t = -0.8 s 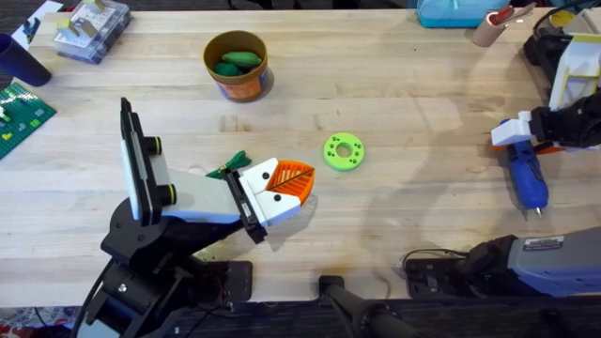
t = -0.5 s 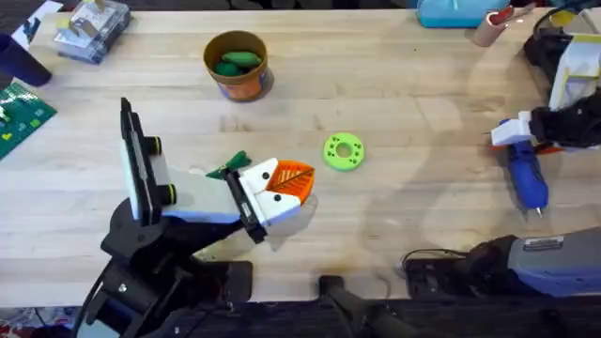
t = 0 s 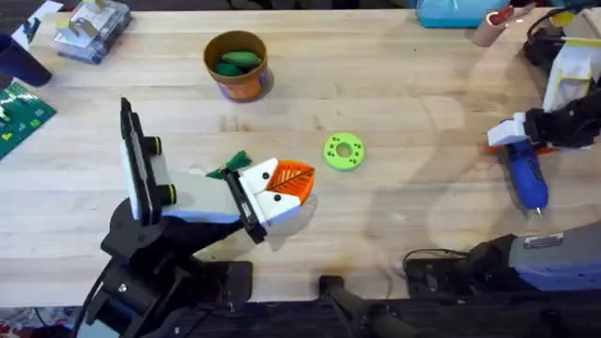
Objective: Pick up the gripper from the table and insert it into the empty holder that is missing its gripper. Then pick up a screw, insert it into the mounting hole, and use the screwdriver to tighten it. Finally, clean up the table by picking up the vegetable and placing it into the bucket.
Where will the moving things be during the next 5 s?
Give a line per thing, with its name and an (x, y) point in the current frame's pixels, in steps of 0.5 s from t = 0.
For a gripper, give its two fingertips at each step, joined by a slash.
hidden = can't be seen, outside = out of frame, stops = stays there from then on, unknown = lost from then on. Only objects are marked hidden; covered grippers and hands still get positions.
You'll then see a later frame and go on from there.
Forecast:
blue electric screwdriver: (524, 166) (524, 166) (525, 152) (526, 137) (524, 94) (474, 61) (355, 53) (292, 65) (262, 75) (253, 80) (253, 80)
right gripper: (485, 149)/(527, 153) (483, 151)/(525, 154) (497, 134)/(530, 139) (511, 116)/(535, 124) (525, 58)/(544, 68) (480, 15)/(496, 22) (345, 9)/(361, 6) (267, 33)/(289, 21) (228, 53)/(255, 36) (220, 64)/(244, 46) (219, 62)/(244, 44)

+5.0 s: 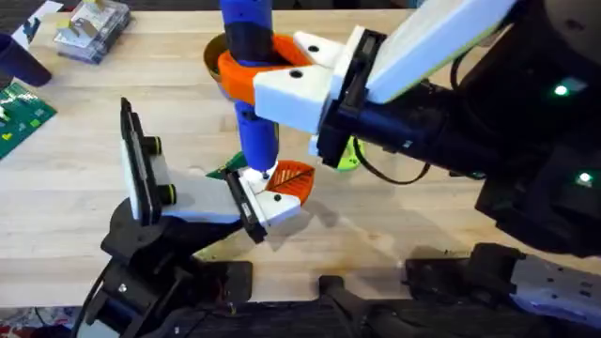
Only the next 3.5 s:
blue electric screwdriver: (253, 80) (253, 80) (253, 81) (249, 78) (230, 56) hidden hidden hidden
right gripper: (219, 62)/(244, 44) (219, 65)/(244, 46) (220, 68)/(243, 48) (216, 61)/(241, 41) (192, 8)/(228, 0) (280, 47)/(303, 38) (369, 87)/(378, 77) (423, 111)/(423, 100)

